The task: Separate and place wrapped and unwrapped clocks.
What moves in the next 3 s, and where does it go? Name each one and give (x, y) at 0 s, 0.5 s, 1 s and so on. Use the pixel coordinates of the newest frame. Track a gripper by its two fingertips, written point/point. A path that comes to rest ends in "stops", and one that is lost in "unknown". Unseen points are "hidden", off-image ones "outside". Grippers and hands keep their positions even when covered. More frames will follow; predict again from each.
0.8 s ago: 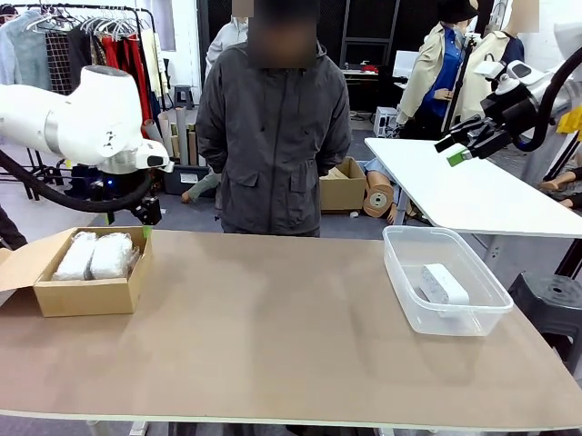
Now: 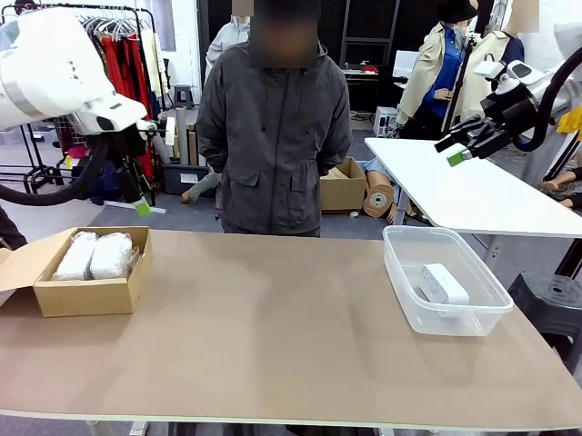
robot's left gripper: (145, 212)/(147, 191) (149, 189)/(158, 169) (153, 178)/(160, 160) (147, 176)/(154, 159) stops

